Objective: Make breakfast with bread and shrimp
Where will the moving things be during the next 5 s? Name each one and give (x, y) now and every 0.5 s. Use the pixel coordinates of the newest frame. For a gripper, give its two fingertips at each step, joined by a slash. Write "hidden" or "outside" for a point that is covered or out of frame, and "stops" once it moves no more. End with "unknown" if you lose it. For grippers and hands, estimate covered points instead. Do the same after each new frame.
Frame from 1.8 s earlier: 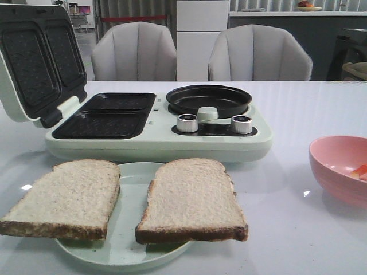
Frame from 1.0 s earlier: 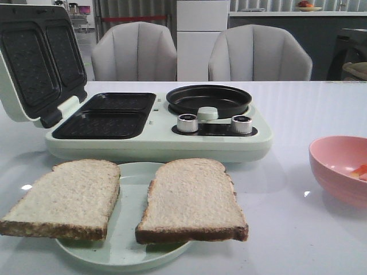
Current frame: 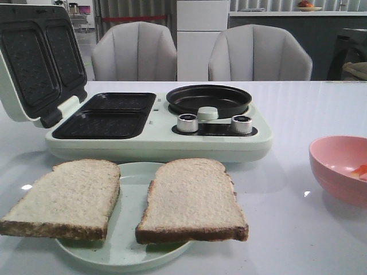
bread slice: (66, 199) (66, 199) (66, 199) (66, 199) (66, 199) (66, 199) (66, 196) (75, 149) (93, 73) (117, 22) (127, 55)
robot's left gripper: outside outside outside outside outside (36, 184)/(36, 238) (40, 201)/(39, 231) (21, 176)/(20, 194) (4, 4)/(9, 25) outside (95, 25)/(98, 35)

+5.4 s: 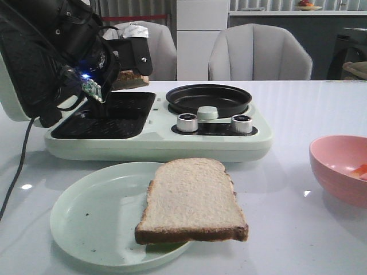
bread slice: (122, 80) (118, 91) (118, 96) stops
bread slice: (192, 202) (192, 202) (192, 202) (192, 202) (192, 202) (192, 202) (192, 202) (192, 202) (191, 203) (187, 170) (166, 92)
robot's left gripper: (99, 57)/(102, 66) (94, 53)/(101, 76) (86, 41)/(96, 66) (65, 19)/(88, 44) outside outside stops
robot's right gripper: outside outside outside outside outside outside (323, 166)/outside (227, 191)/(265, 213) (209, 201)/(240, 219) (212, 194)/(229, 203) (196, 48)/(211, 62)

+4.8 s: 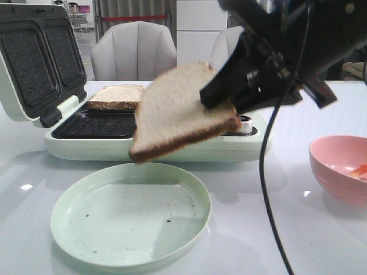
bread slice: (181, 112) (140, 55) (107, 97) (95, 114) stops
mint green sandwich maker lid: (39, 63) (39, 63) (39, 63) (39, 63) (39, 63) (39, 63) (39, 63) (39, 63) (40, 63) (41, 62) (87, 78)
robot's right gripper: (206, 101)/(221, 112) (159, 45)/(173, 57) (111, 85)/(126, 97) (114, 56)/(145, 74) (239, 2)/(280, 5) outside outside stops

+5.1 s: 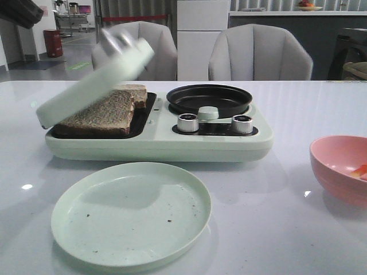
mint green sandwich maker lid: (96, 82) (103, 94) stops
pink bowl: (348, 170) (348, 170) (348, 170) (348, 170) (348, 169) (347, 166) (343, 150) (313, 65) (255, 21) (221, 22) (223, 3)
shrimp pieces: (361, 172) (361, 172) (361, 172) (361, 172) (361, 172) (361, 170) (356, 155) (321, 73) (255, 40) (221, 47) (222, 15)
robot's right gripper: outside outside outside outside outside outside outside (357, 31)/outside outside outside outside

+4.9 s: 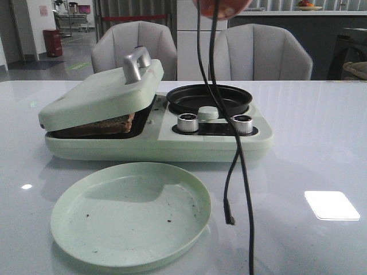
pink bowl: (222, 2) (226, 14) (216, 21) (221, 14) (222, 19) (222, 21) (221, 16) (227, 18) (234, 8) (325, 21) (359, 137)
shrimp pieces: (222, 11) (221, 41) (213, 49) (216, 42) (219, 48) (218, 51) (215, 45) (212, 71) (205, 94) (203, 103) (203, 103)

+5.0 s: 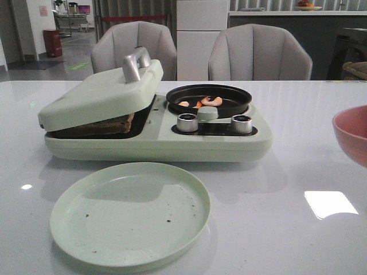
pink bowl: (359, 136) (353, 165) stops

